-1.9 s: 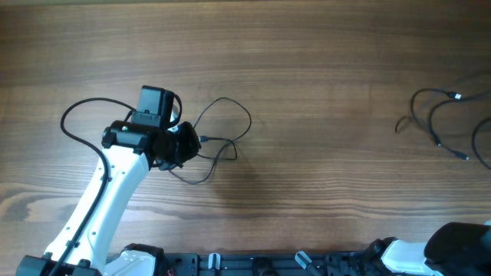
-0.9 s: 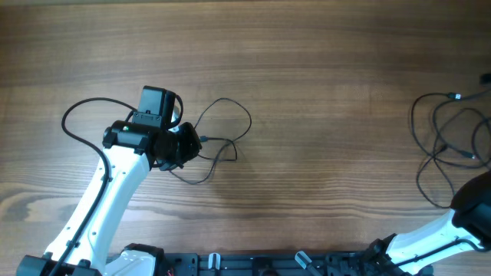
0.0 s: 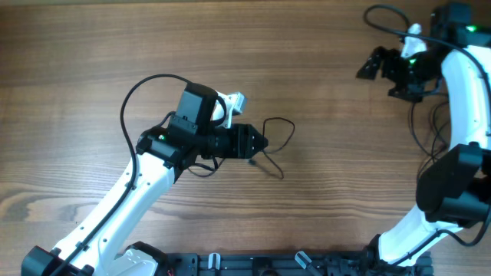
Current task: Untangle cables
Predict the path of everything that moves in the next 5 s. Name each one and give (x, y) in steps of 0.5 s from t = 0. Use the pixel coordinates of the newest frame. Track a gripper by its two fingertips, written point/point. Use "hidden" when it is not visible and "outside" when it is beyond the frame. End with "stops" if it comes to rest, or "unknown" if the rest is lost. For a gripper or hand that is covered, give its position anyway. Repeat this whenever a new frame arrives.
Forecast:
thin black cable: (247, 150) (241, 139) (232, 136) (232, 136) (232, 136) (232, 135) (232, 129) (232, 125) (244, 124) (322, 118) (439, 109)
robot's left gripper: (250, 143)/(266, 143) (191, 146)/(213, 139) (157, 153)/(177, 140) (133, 162)/(153, 142) stops
robot's right gripper: (354, 78)/(385, 93) (304, 100)/(337, 104) (258, 122)/(289, 118) (242, 133)/(271, 126) (248, 124)/(264, 124) (255, 125)/(265, 127) (257, 123)/(260, 124) (258, 123)/(259, 123) (261, 130)/(261, 130) (345, 75)/(345, 75) (464, 100)/(464, 100)

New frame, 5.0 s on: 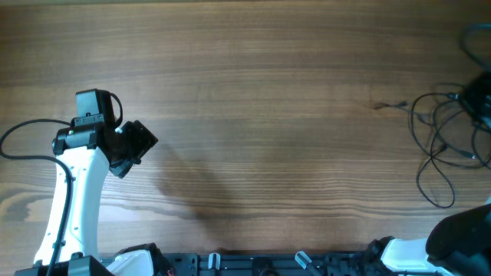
thin black cable: (439, 109) (447, 111) (442, 119) (437, 129) (438, 134) stops
robot's left gripper: (133, 161)/(153, 141) (145, 155)/(166, 137) (156, 152)/(178, 136) (156, 152)/(179, 136) (170, 132)/(198, 123) (159, 163)/(188, 155) (161, 169)/(189, 161) (150, 170)/(187, 160) stops
robot's right gripper: (464, 100)/(464, 100) outside (474, 107)/(482, 115) (446, 90)/(467, 111) (344, 84)/(375, 88) (321, 114)/(356, 111) (328, 113)/(366, 107) (338, 131)/(380, 123) (332, 132)/(372, 125) (338, 131)/(379, 124) (359, 125)/(410, 114)

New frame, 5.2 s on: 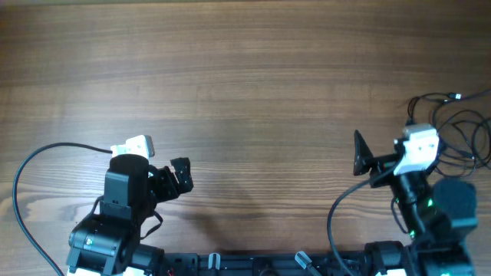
robot's left gripper: (150, 170)/(188, 161) (150, 171)/(188, 161) (150, 171)/(188, 161) (150, 171)/(188, 161) (150, 171)/(188, 161) (150, 171)/(188, 161) (143, 176)/(180, 164) (134, 163)/(167, 152) (131, 143)/(167, 141) (136, 145)/(176, 148) (136, 146)/(175, 148)
robot's right gripper: (357, 131)/(407, 121) (359, 138)/(406, 131) (350, 138)/(395, 131) (341, 145)/(382, 137) stops

